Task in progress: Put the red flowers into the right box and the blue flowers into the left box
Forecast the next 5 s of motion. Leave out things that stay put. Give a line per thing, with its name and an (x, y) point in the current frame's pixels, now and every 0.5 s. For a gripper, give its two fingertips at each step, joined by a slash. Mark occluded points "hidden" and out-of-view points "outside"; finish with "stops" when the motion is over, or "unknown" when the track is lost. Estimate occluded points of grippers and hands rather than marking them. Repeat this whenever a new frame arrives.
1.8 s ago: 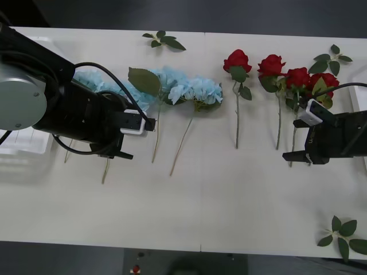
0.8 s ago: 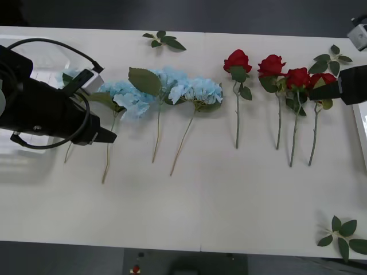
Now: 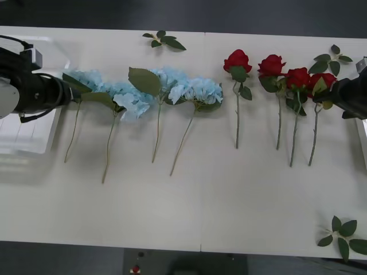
blue hydrangea: (80, 99) (80, 99) (80, 99) (80, 99) (80, 99) (80, 99) (80, 99) (80, 99) (78, 91) (66, 79) (18, 54)
red rose: (320, 104) (320, 104) (320, 104) (338, 91) (352, 81) hidden hidden hidden hidden hidden hidden
left gripper: (80, 96)/(77, 94) (75, 99)/(65, 96) (105, 108)/(86, 108) (96, 106)/(77, 107) (90, 107)/(70, 108) (93, 117)/(72, 117) (97, 126)/(75, 125) (81, 125)/(76, 124) (78, 116)/(73, 115) (63, 104)/(59, 102) (5, 81)/(2, 80)
right gripper: (313, 100)/(319, 97) (299, 113)/(314, 112) (304, 120)/(322, 118) (331, 110)/(341, 108) (352, 102)/(356, 101) outside outside outside outside (325, 94)/(333, 92) (286, 112)/(302, 111)

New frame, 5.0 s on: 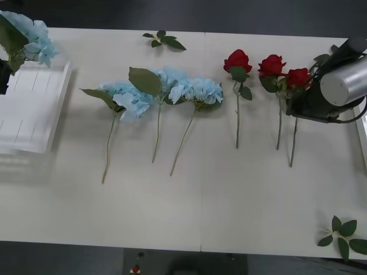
blue hydrangea: (18, 54) (2, 27) (2, 30) (3, 34) (3, 37) (2, 52) (13, 88) (18, 91) stops
red rose: (298, 103) (296, 103) (295, 101) hidden hidden hidden hidden hidden (365, 108) stops
left gripper: (5, 81)/(2, 80) outside (2, 68)/(0, 66) (5, 69)/(2, 67) outside outside (1, 93)/(0, 89) (12, 91)/(1, 94) (36, 92)/(24, 87) (77, 107)/(68, 102) (114, 119)/(105, 114)
right gripper: (286, 112)/(302, 111) (276, 119)/(299, 119) (288, 115)/(297, 115) outside outside outside outside outside outside outside (286, 99)/(299, 97)

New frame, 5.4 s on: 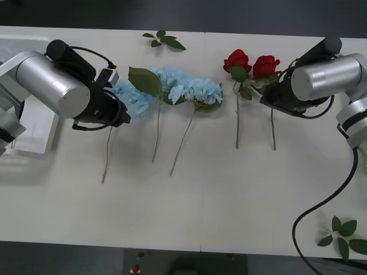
blue hydrangea: (116, 113) (116, 114) (116, 115) (116, 115) (116, 115) (115, 115) (94, 104) (52, 78) (13, 47) hidden hidden
red rose: (268, 89) (268, 89) (276, 85) (330, 62) hidden hidden hidden hidden hidden hidden hidden
left gripper: (130, 120)/(112, 117) (126, 124)/(106, 121) (124, 129)/(103, 126) (122, 131)/(102, 129) (119, 132)/(103, 129) (113, 131)/(106, 130) (89, 120)/(86, 119) (46, 96)/(43, 94) (3, 70)/(0, 68) outside outside
right gripper: (260, 101)/(278, 102) (258, 105)/(274, 105) (275, 101)/(278, 101) (317, 84)/(321, 84) outside outside outside outside outside (325, 85)/(329, 81) (271, 102)/(278, 100)

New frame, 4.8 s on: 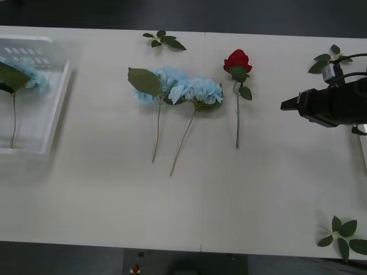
blue hydrangea: (158, 99) (158, 99) (158, 99) (158, 99) (158, 99) (158, 99) (158, 99) (158, 99) (158, 99) (158, 98) (147, 93)
red rose: (238, 85) (238, 85) (240, 85) (242, 86) (247, 86) (272, 72) (347, 23) hidden hidden hidden hidden
left gripper: outside (3, 96)/(0, 92) (13, 94)/(8, 90) (26, 92)/(17, 88) (73, 93)/(66, 89) (135, 102)/(129, 98) (155, 113)/(144, 109) (162, 115)/(147, 113) (167, 118)/(150, 116) (164, 121)/(151, 118) (146, 116)/(142, 114)
right gripper: (281, 107)/(286, 104) (256, 95)/(266, 95) (248, 96)/(257, 96) (244, 101)/(251, 101) (246, 102)/(249, 102) (272, 83)/(275, 83) (357, 31)/(360, 30) outside outside outside outside

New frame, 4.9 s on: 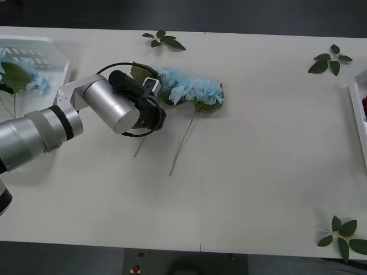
blue hydrangea: (158, 97) (101, 76) (44, 56) hidden hidden hidden hidden (2, 74) stops
left gripper: (157, 120)/(154, 118) (100, 101)/(97, 99) (43, 82)/(40, 81) outside outside outside outside outside outside (115, 105)/(109, 102) (173, 115)/(162, 111)
right gripper: outside outside outside (345, 77)/(343, 42) (340, 97)/(332, 60) (328, 114)/(322, 77) (315, 121)/(316, 87) (306, 125)/(311, 92) stops

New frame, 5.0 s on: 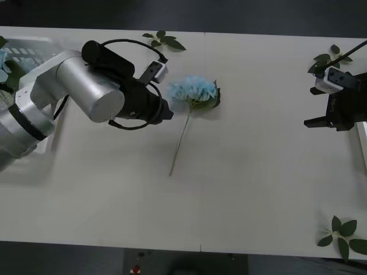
blue hydrangea: (192, 107) (192, 107) (192, 107) (192, 107) (192, 107) (175, 102) (60, 56) hidden hidden (2, 73) (2, 79)
left gripper: (173, 115)/(162, 111) (185, 119)/(169, 115) (194, 127)/(175, 122) (196, 129)/(178, 123) (186, 125)/(182, 124) (169, 119)/(165, 117) (52, 74)/(48, 72) outside outside outside outside

